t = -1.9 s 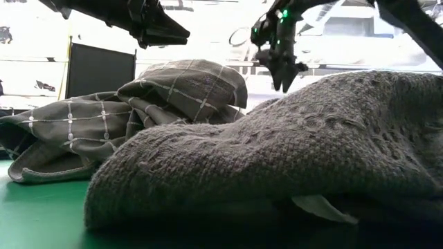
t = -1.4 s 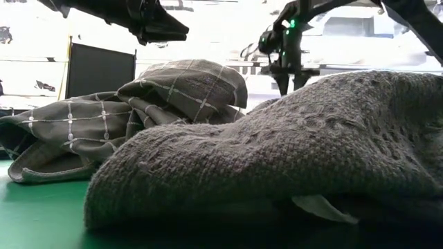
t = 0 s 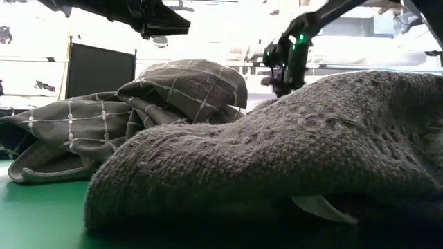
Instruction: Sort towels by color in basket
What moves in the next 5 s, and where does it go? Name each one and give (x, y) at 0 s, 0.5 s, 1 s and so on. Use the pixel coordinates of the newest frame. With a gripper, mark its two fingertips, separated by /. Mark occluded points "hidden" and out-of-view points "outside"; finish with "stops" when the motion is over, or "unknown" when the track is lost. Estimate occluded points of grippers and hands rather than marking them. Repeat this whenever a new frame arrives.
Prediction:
robot's right gripper: (283, 115)/(292, 117) (279, 103)/(287, 104) (264, 90)/(273, 91) (261, 98)/(271, 100) (261, 112)/(268, 113) (262, 104)/(263, 104) (278, 66)/(278, 66) (307, 94)/(307, 94) (305, 130)/(305, 130) (306, 147)/(307, 147) (301, 155)/(303, 154)

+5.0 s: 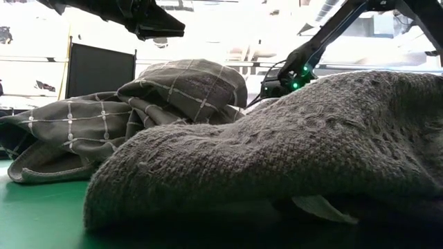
robot's left gripper: (187, 29)/(188, 24) (187, 29)/(188, 24) (187, 29)/(188, 24) (187, 30)/(188, 25) (187, 31)/(188, 25) (186, 33)/(187, 27) (187, 30)/(188, 25) (186, 35)/(187, 29) (189, 16)/(192, 8) (177, 35)/(177, 26) (175, 54)/(168, 38)
robot's right gripper: (301, 155)/(303, 154) (283, 115)/(299, 116) (284, 62)/(300, 68) (290, 33)/(300, 44) (285, 41)/(297, 52) (290, 60)/(304, 72) (293, 60)/(308, 72) (295, 57)/(309, 69) (300, 48)/(311, 59) (301, 41)/(311, 52) (303, 44)/(314, 53)

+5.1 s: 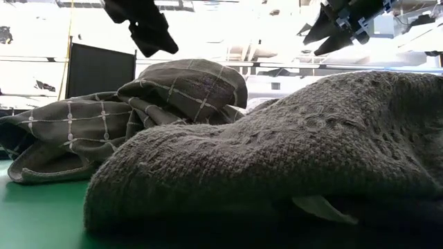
grey checked towel: (132, 114) (132, 114) (132, 114) (132, 114) (167, 88) (202, 62) (230, 71) (245, 66) (266, 65) (290, 73) (299, 82)
beige towel: (87, 154) (87, 154) (87, 154) (87, 154) (106, 144) (126, 135) (203, 123) (225, 117) (227, 116) (234, 119) (239, 120)
robot's left gripper: (180, 47)/(171, 29) (179, 24)/(172, 14) (152, 18)/(148, 9) (148, 30)/(146, 22) (152, 29)/(154, 24) (190, 27)/(193, 25) (204, 36)/(208, 33) (190, 57)/(194, 55) stops
robot's right gripper: (303, 44)/(314, 53) (281, 35)/(282, 48) (243, 33)/(236, 52) (207, 87)/(207, 93) (236, 36)/(236, 36) outside outside outside outside outside (294, 43)/(294, 43)

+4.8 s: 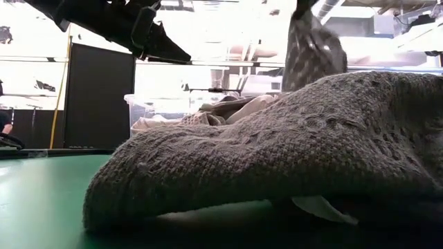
grey checked towel: (305, 77) (290, 89) (275, 101) (266, 106) (261, 107) (258, 108) stops
robot's left gripper: (191, 57)/(194, 55) (184, 50)/(187, 48) (177, 41)/(178, 36) (170, 33)/(171, 27) (171, 34)/(170, 29) (170, 36)/(170, 31) (169, 36)/(169, 31) stops
robot's right gripper: (298, 18)/(298, 18) (280, 67)/(280, 67) (279, 82)/(279, 82) (282, 122)/(284, 122) (276, 112)/(286, 113) (261, 63)/(263, 67) (243, 76)/(237, 77) (245, 113)/(239, 112) (242, 117)/(242, 117) (253, 98)/(250, 97) (243, 117)/(239, 111)

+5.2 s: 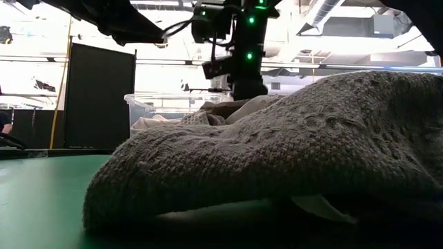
grey checked towel: (258, 111) (259, 109) (269, 90) (294, 72) (292, 86) (289, 100) (288, 102) (288, 102) (288, 102) (288, 102) (285, 98)
robot's left gripper: (167, 36)/(166, 30) (167, 36)/(166, 30) (167, 36)/(166, 30) (169, 32)/(167, 26) (169, 32)/(167, 27) (168, 34)/(167, 28) (165, 42)/(163, 37) (163, 44)/(160, 38) (160, 45)/(157, 40) (160, 46)/(157, 42) (158, 49)/(155, 45)
robot's right gripper: (243, 124)/(240, 115) (247, 126)/(247, 126) (270, 60)/(270, 60) (296, 12)/(296, 12) (298, 60)/(298, 59) (289, 97)/(290, 97) (282, 125)/(283, 125) (286, 108)/(288, 107) (286, 103)/(300, 103) (286, 79)/(300, 81) (284, 118)/(299, 118)

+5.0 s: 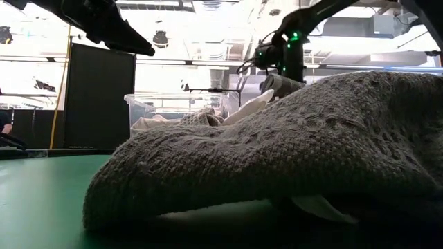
robot's left gripper: (158, 49)/(155, 45) (159, 48)/(156, 44) (163, 39)/(160, 35) (163, 40)/(160, 36) (163, 40)/(160, 36) (162, 41)/(160, 37) (162, 41)/(160, 37) (162, 41)/(160, 37) (160, 46)/(158, 43) (163, 41)/(162, 38) (160, 47)/(159, 45)
robot's right gripper: (284, 118)/(299, 118) (297, 147)/(313, 147) (297, 152)/(312, 152) (286, 115)/(299, 115) (286, 80)/(298, 81) (291, 48)/(303, 49) (302, 46)/(314, 48) (296, 71)/(307, 74) (296, 55)/(306, 61) (290, 78)/(297, 81) (284, 83)/(284, 79)

